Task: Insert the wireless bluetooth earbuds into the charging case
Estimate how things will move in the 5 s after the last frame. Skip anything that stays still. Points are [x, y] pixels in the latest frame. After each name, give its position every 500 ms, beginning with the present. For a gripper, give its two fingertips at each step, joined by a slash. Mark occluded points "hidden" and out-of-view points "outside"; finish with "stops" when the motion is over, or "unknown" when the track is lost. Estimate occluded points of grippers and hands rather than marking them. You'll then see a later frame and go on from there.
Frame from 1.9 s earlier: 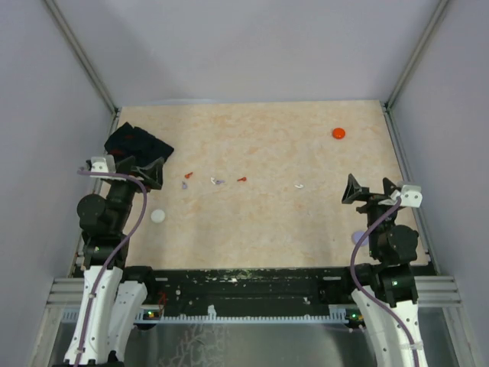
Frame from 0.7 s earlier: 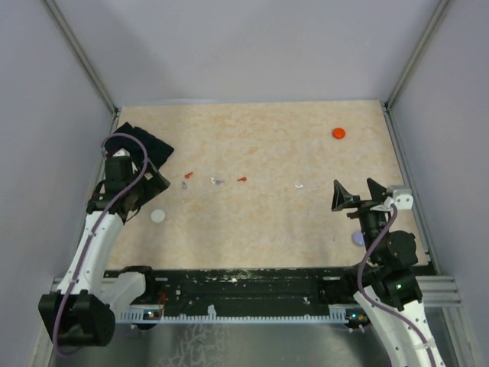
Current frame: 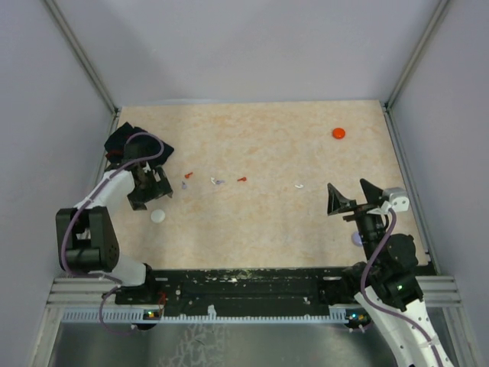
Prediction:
white round charging case: [157, 216] [160, 216] [163, 215] [163, 214] [164, 214] [167, 214] [170, 214] [173, 214] [185, 209] hidden hidden
robot's left gripper: [147, 208]/[169, 197] [154, 217]/[176, 206] [158, 222]/[178, 209] [155, 216]/[179, 209] [157, 217]/[179, 213] [160, 218]/[181, 213] [164, 218]/[181, 214] [167, 218]/[182, 215] [177, 216]/[190, 213] [198, 197]/[211, 195] [222, 193]/[235, 192]
robot's right gripper: [329, 182]/[361, 178] [329, 182]/[360, 178] [328, 183]/[359, 178] [327, 183]/[358, 178] [326, 183]/[357, 178] [326, 183]/[356, 178] [324, 184]/[355, 178] [323, 184]/[354, 178] [319, 185]/[349, 178] [306, 187]/[334, 176] [298, 186]/[323, 177]

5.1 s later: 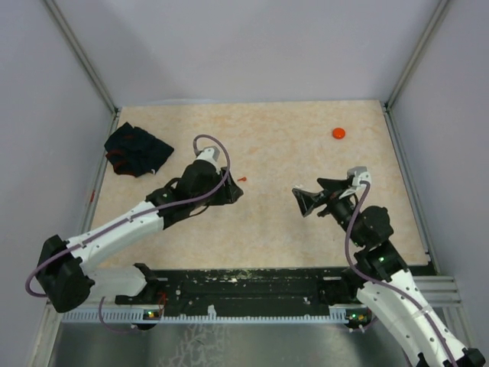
white round charging case: hidden hidden hidden hidden hidden hidden [267, 193] [262, 202] [258, 208] [256, 210] [255, 211]
robot's left gripper: [229, 193]/[241, 192] [245, 194]/[258, 194] [250, 190]/[262, 198] [257, 189]/[265, 202] [260, 189]/[268, 203] [259, 190]/[269, 208] [248, 189]/[260, 212] [246, 195]/[250, 215] [254, 204]/[254, 216] [256, 210]/[255, 217] [255, 213]/[255, 217]
robot's right gripper: [293, 188]/[317, 179] [283, 192]/[304, 182] [277, 191]/[295, 185] [266, 194]/[279, 190] [257, 198]/[269, 194] [262, 197]/[265, 196] [265, 195]/[268, 193] [262, 205]/[265, 201] [259, 213]/[260, 209] stops

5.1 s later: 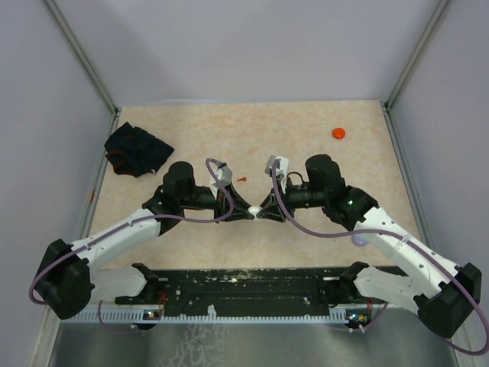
white round charging case: [255, 211] [255, 216] [249, 210] [232, 201] [225, 198] [224, 198] [225, 199] [226, 201] [228, 202] [229, 202] [233, 199]
robot's left gripper: [254, 213]/[254, 216] [251, 216]/[251, 220] [247, 212]/[248, 216] [230, 202]/[232, 206] [223, 201]/[226, 204] [223, 201]/[225, 204] [224, 203]/[226, 206] [226, 205]/[228, 208] [226, 206]/[229, 209] [227, 207]/[229, 210] [231, 202]/[233, 206]
robot's right gripper: [257, 214]/[259, 208] [260, 208]/[262, 201] [262, 202]/[266, 194] [281, 183]/[292, 178] [300, 181]/[309, 182] [301, 184]/[308, 185] [300, 184]/[306, 185] [300, 185]/[305, 186] [295, 188]/[300, 189] [287, 191]/[290, 190] [275, 180]/[278, 178]

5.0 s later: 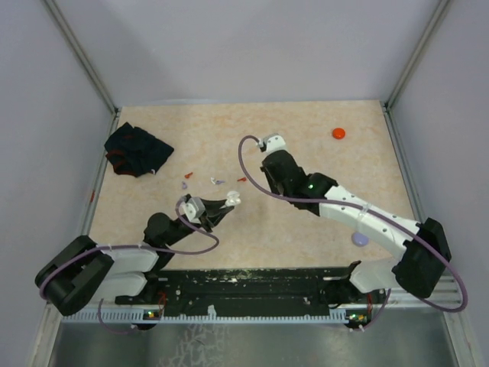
robot's right gripper: [273, 179]/[277, 177] [257, 180]/[260, 177] [247, 183]/[250, 179] [244, 188]/[247, 185] [240, 189]/[242, 186] [239, 191]/[241, 187] [238, 192]/[240, 189] [237, 197]/[239, 192] [231, 201]/[237, 192] [233, 197]/[246, 183] [237, 201]/[251, 186]

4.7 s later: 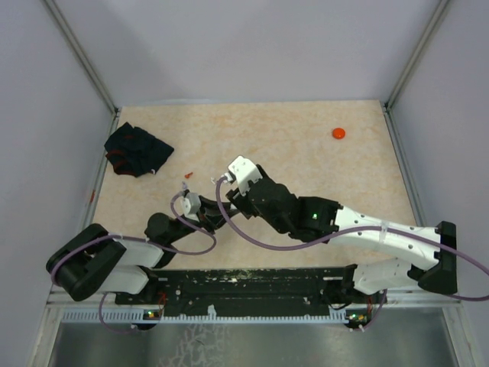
robot's right gripper: [238, 196]/[252, 182] [238, 204]/[252, 189] [243, 202]/[258, 189] [241, 203]/[257, 189] [252, 207]/[266, 193] [248, 218]/[256, 199] [244, 218]/[248, 200] [243, 214]/[244, 205] [243, 213]/[244, 206] [244, 216]/[245, 209] [244, 217]/[245, 211]

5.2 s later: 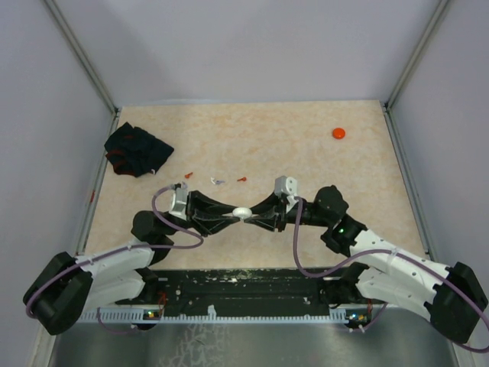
white round charging case: [242, 213] [241, 213] [238, 211] [232, 211] [233, 211] [236, 211] [237, 212] [237, 212] [238, 211] [239, 210] [243, 210]
robot's left gripper: [239, 209]/[240, 218] [240, 209]/[240, 218] [241, 210]/[241, 215] [234, 209]/[234, 214] [235, 209]/[235, 214] [238, 210]/[237, 215] [239, 209]/[239, 214] [238, 205]/[239, 217] [238, 197]/[240, 212] [237, 190]/[241, 205] [232, 183]/[241, 198]

